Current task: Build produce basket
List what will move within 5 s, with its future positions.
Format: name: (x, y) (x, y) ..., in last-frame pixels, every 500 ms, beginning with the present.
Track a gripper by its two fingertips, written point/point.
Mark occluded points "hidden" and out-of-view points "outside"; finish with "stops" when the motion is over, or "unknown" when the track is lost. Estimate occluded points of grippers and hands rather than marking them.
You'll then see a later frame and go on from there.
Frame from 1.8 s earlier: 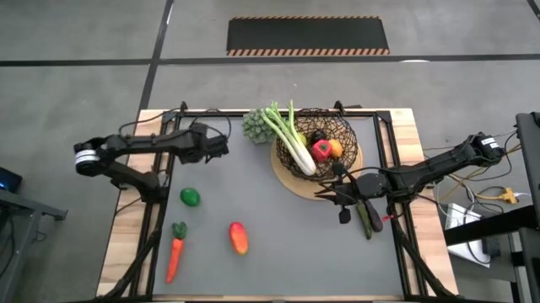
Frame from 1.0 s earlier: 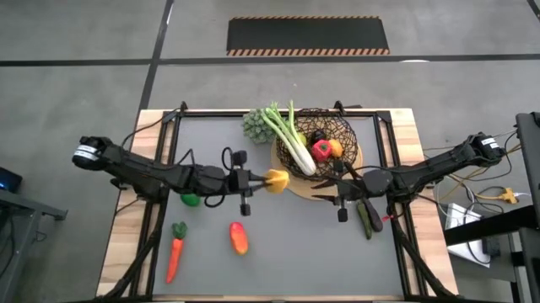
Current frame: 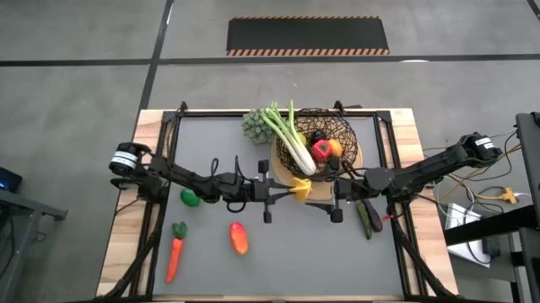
yellow starfruit: (300, 189) (302, 189) (304, 187) (304, 174) (306, 148) (309, 130) (311, 125) (311, 124) (312, 126) stops
robot's left gripper: (295, 189)/(295, 190) (298, 191)/(298, 192) (298, 188)/(298, 197) (291, 175)/(292, 190) (274, 167)/(276, 182) (266, 161)/(269, 177) (266, 162)/(269, 177) (266, 162)/(269, 177) (266, 162)/(269, 178) (261, 171)/(264, 184) (232, 191)/(237, 202)
robot's right gripper: (306, 202)/(305, 179) (301, 199)/(301, 179) (301, 196)/(301, 181) (302, 182)/(304, 168) (300, 153)/(305, 143) (303, 123)/(311, 118) (305, 122)/(314, 119) (304, 122)/(318, 118) (306, 122)/(319, 117) (308, 147)/(317, 135) (308, 179)/(311, 162)

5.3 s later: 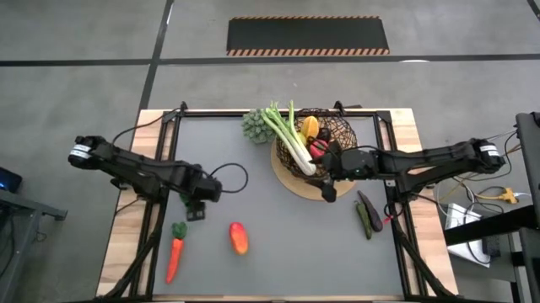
green lime: (190, 197) hidden hidden hidden hidden (249, 185) (269, 181) (279, 177) (282, 176) stops
robot's left gripper: (201, 192)/(202, 205) (190, 189)/(188, 206) (189, 189)/(186, 207) (189, 191)/(186, 205) (200, 189)/(199, 202) (246, 180)/(249, 194) (269, 176)/(273, 189) (276, 171)/(281, 184) (278, 170)/(283, 183) stops
robot's right gripper: (306, 181)/(309, 163) (304, 182)/(307, 164) (305, 182)/(308, 165) (305, 182)/(308, 165) (305, 182)/(308, 165) (301, 182)/(303, 163) (291, 183)/(293, 164) (283, 185)/(284, 167) stops

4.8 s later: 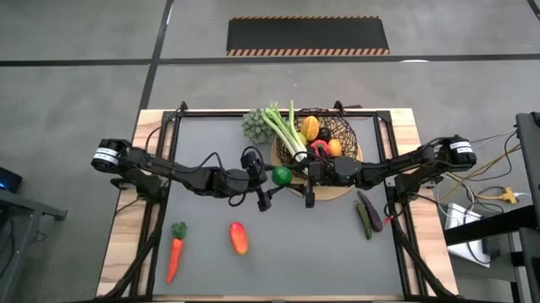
green lime: (282, 176) (289, 172) (305, 157) hidden hidden hidden hidden hidden hidden (330, 163) hidden
robot's left gripper: (278, 167)/(284, 185) (277, 165)/(282, 183) (274, 160)/(279, 179) (274, 160)/(279, 179) (274, 160)/(279, 179) (274, 160)/(279, 179) (274, 160)/(279, 179) (274, 160)/(279, 179) (274, 161)/(278, 180) (274, 162)/(278, 181) (274, 175)/(277, 195)
robot's right gripper: (282, 182)/(283, 169) (288, 178)/(290, 165) (302, 164)/(307, 152) (324, 160)/(327, 148) (329, 163)/(326, 151) (329, 167)/(325, 155) (329, 167)/(325, 154) (330, 168)/(326, 154) (328, 168)/(325, 150) (295, 158)/(300, 140) (290, 197)/(287, 178)

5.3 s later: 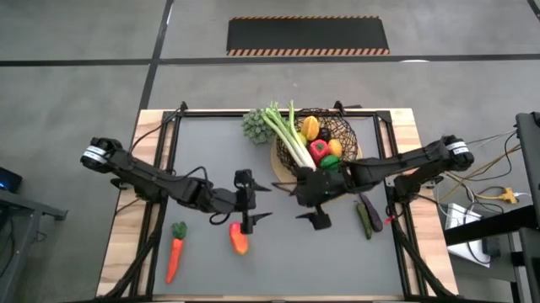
red-orange mango: (239, 238) (239, 238) hidden hidden hidden hidden (245, 232) (266, 216) (279, 202) (290, 195) (300, 192)
robot's left gripper: (272, 190)/(273, 211) (251, 214)/(260, 227) (236, 230)/(251, 239) (229, 234)/(246, 241) (228, 231)/(245, 236) (229, 233)/(245, 239) (237, 224)/(248, 231) (266, 200)/(272, 212) (275, 196)/(278, 211) (285, 187)/(288, 202) (298, 186)/(300, 201)
robot's right gripper: (296, 216)/(291, 196) (305, 227)/(297, 209) (308, 227)/(300, 209) (315, 224)/(307, 205) (316, 224)/(308, 205) (316, 224)/(308, 205) (315, 224)/(307, 205) (309, 224)/(301, 205) (304, 209)/(301, 187) (304, 201)/(302, 180) (303, 202)/(302, 180)

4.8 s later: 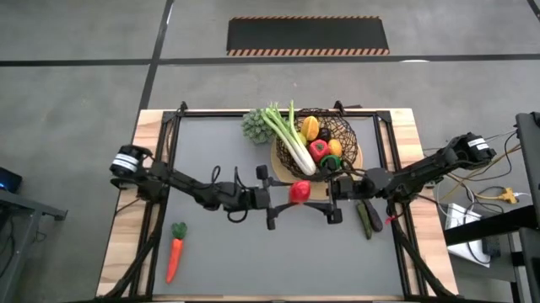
red-orange mango: (300, 192) (302, 192) (302, 193) (309, 176) (318, 155) (327, 135) (333, 133) (338, 132) stops
robot's left gripper: (295, 186)/(297, 201) (298, 185)/(301, 200) (298, 185)/(301, 201) (296, 182)/(299, 203) (284, 169)/(289, 189) (284, 169)/(289, 188) (283, 169)/(289, 189) (283, 170)/(289, 189) (283, 170)/(289, 189) (283, 170)/(289, 190) (282, 174)/(287, 194)
robot's right gripper: (304, 201)/(302, 180) (303, 201)/(302, 181) (303, 198)/(301, 184) (301, 196)/(301, 182) (301, 169)/(308, 157) (320, 137)/(329, 129) (331, 122)/(341, 115) (329, 127)/(338, 120) (328, 129)/(340, 119) (326, 128)/(337, 118) (314, 153)/(319, 144)

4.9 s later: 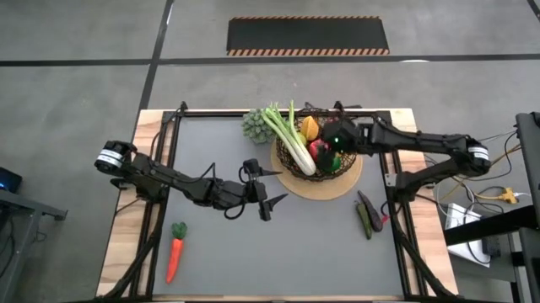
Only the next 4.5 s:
orange carrot: (175, 252) (175, 252) (175, 252) (175, 252) (175, 252) (175, 252) (175, 252) (178, 252) (188, 248) (217, 231)
robot's left gripper: (282, 173)/(287, 193) (281, 179)/(286, 199) (261, 200)/(268, 217) (199, 224)/(213, 235) (167, 245)/(184, 254) (166, 247)/(183, 255) (169, 245)/(184, 252) (172, 246)/(181, 250) (181, 245)/(188, 248) (222, 223)/(227, 228)
robot's right gripper: (318, 146)/(324, 137) (302, 181)/(302, 172) (308, 195)/(307, 188) stops

